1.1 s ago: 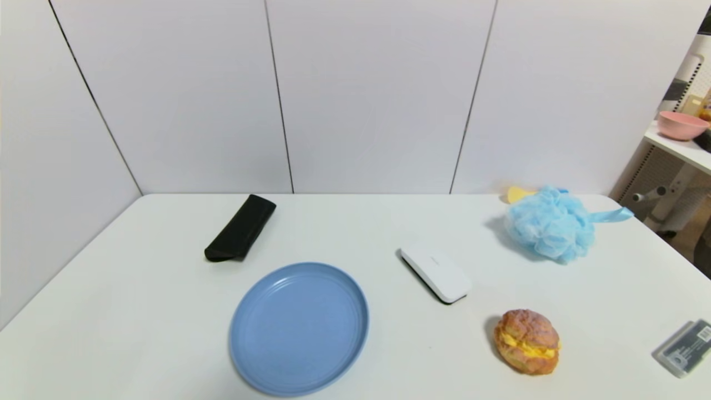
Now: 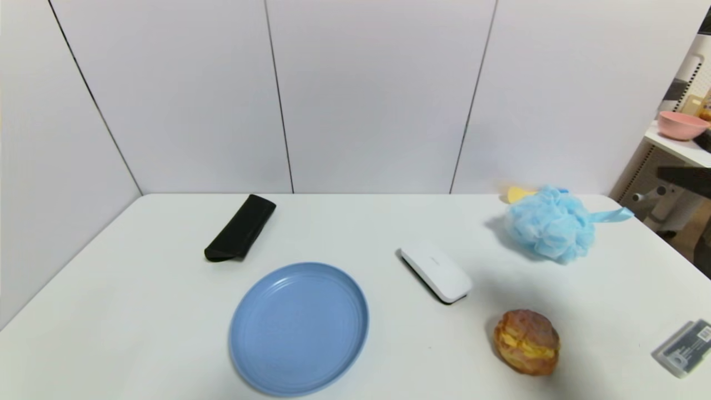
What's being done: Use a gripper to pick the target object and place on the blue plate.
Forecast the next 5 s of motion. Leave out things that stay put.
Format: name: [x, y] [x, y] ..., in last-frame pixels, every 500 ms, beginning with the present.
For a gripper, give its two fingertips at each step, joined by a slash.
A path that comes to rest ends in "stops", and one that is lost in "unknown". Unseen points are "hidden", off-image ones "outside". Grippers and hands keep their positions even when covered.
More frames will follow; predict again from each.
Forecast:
light blue bath loofah: [551, 224] [551, 224] [551, 225] [549, 226] [548, 225] [549, 215] [525, 183] [449, 166] [357, 204] [312, 272] [289, 313]
robot's right gripper: [645, 177]/outside [557, 181]/[615, 175] [535, 210]/[585, 204] [518, 230]/[564, 225] [523, 236]/[556, 232] [536, 229]/[554, 227] [529, 196]/[541, 193] [445, 172]/[451, 169] [369, 230]/[374, 224] [329, 296]/[334, 288] [308, 334]/[322, 311]

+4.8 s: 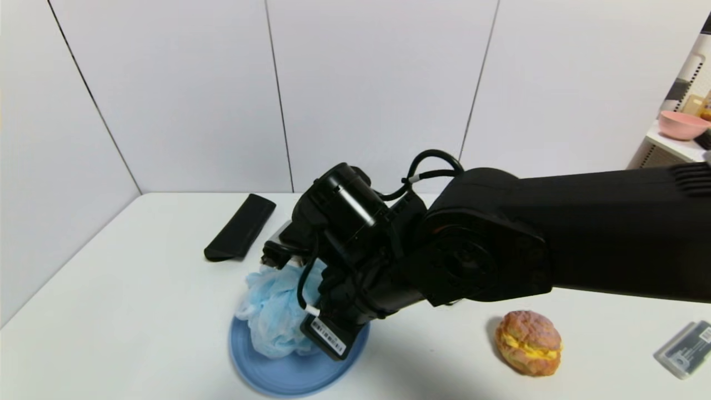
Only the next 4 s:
light blue bath loofah: [289, 310] [290, 318] [276, 324] stops
robot's right gripper: [313, 320]/[318, 311] [304, 344]/[328, 303] [318, 346]/[350, 288] [414, 296]/[450, 241] [591, 301]/[643, 262] [680, 339]/outside outside outside outside

